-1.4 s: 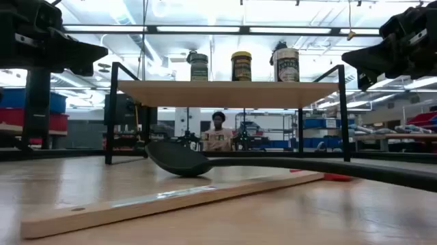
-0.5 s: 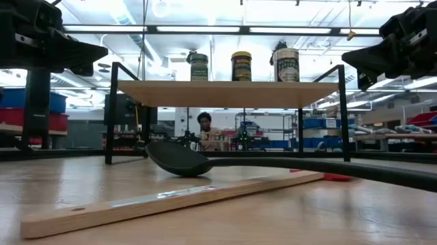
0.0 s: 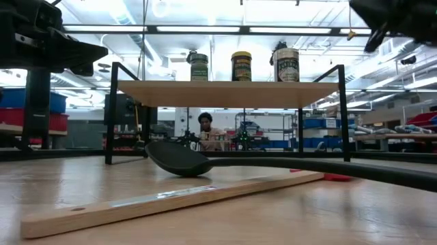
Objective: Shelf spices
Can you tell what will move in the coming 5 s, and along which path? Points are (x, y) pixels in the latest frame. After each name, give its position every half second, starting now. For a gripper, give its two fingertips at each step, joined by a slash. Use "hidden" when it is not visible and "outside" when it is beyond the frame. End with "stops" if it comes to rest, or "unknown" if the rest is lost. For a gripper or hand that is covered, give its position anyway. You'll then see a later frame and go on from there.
robot's left gripper: (104, 51)/(104, 51) (104, 51)/(104, 51) (106, 43)/(106, 43) (105, 30)/(105, 30) outside outside outside outside outside outside outside
robot's right gripper: (348, 4)/(348, 4) outside (289, 6)/(289, 6) (275, 22)/(276, 23) (271, 6)/(272, 15) (283, 25)/(282, 34) (284, 47)/(283, 54) (282, 51)/(281, 60) (280, 46)/(278, 57) (284, 43)/(283, 55) (281, 51)/(280, 61)

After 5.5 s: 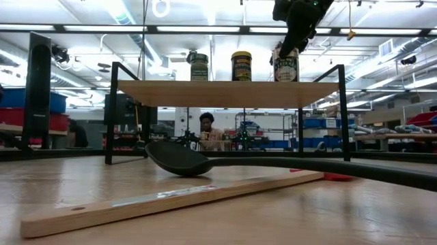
furikake seasoning jar: (286, 68) (289, 43) (291, 18) (311, 15) (367, 81) (388, 115) (384, 125) stops
robot's right gripper: (280, 58)/(278, 66) (280, 59)/(279, 65) (282, 6)/(280, 19) outside (364, 59)/(355, 72) (376, 87)/(370, 95) (373, 83)/(367, 94) (345, 24)/(334, 48) outside/(274, 7) (254, 26)/(256, 37) (239, 57)/(243, 64)

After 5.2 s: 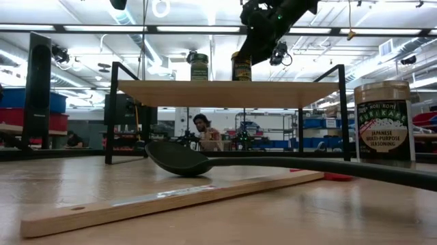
yellow-lidded onion seasoning jar: (242, 73) (242, 71) (247, 29) (247, 12) (243, 68) (241, 116) (247, 128) stops
robot's left gripper: outside outside outside outside outside outside outside outside (190, 37)/(197, 34) (199, 67)/(204, 61) (207, 80)/(209, 74)
robot's right gripper: (236, 62)/(239, 69) (235, 64)/(237, 69) (243, 12)/(244, 23) outside/(242, 4) (223, 93)/(233, 95) (221, 95)/(239, 97) (223, 52)/(240, 62) outside outside outside outside

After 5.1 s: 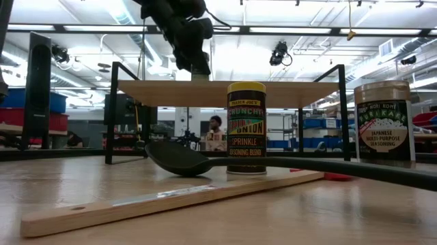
green oregano jar: (200, 72) (188, 32) hidden hidden hidden (84, 117) (91, 122) (93, 127) stops
robot's left gripper: (207, 79)/(209, 74) (208, 49)/(209, 40) outside (147, 4)/outside (118, 80)/(106, 64) (108, 126)/(98, 121) (113, 126)/(100, 120) (122, 110)/(110, 97) (143, 55)/(133, 35) outside (233, 50)/(232, 31)

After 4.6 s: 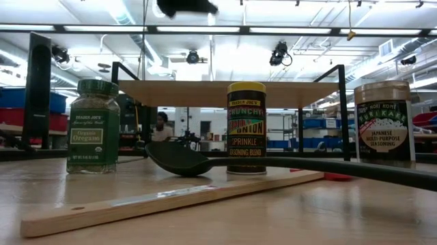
yellow-lidded onion seasoning jar: (247, 128) (247, 128) (247, 128) (247, 128) (249, 128) (252, 60) (249, 6) (232, 48) (231, 69) stops
robot's left gripper: (216, 10)/outside (234, 54)/(234, 35) (244, 89)/(247, 80) (248, 109)/(255, 105) (256, 102)/(261, 97) (277, 33)/(283, 21) outside (234, 42)/(236, 36) (235, 65)/(238, 60) (236, 54)/(242, 44) outside

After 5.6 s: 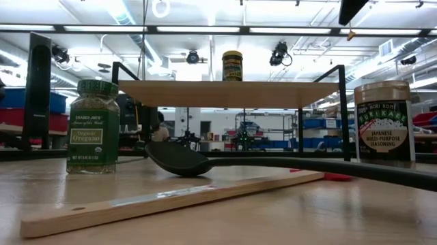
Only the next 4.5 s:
furikake seasoning jar: (384, 127) (384, 127) (384, 127) (384, 127) (384, 126) (371, 95) (308, 34) (266, 21) (257, 45) (251, 59)
robot's left gripper: outside (132, 17)/outside (124, 6)/outside (123, 3)/outside (126, 0)/outside (127, 1)/outside (127, 1)/outside outside stops
robot's right gripper: outside/(343, 25) (346, 1)/(323, 26) (399, 21)/(366, 49) (405, 71)/(376, 87) (394, 99)/(372, 111) (391, 81)/(372, 98) outside/(312, 4) (286, 27)/(285, 40) (275, 48)/(274, 58) (270, 33)/(269, 44)

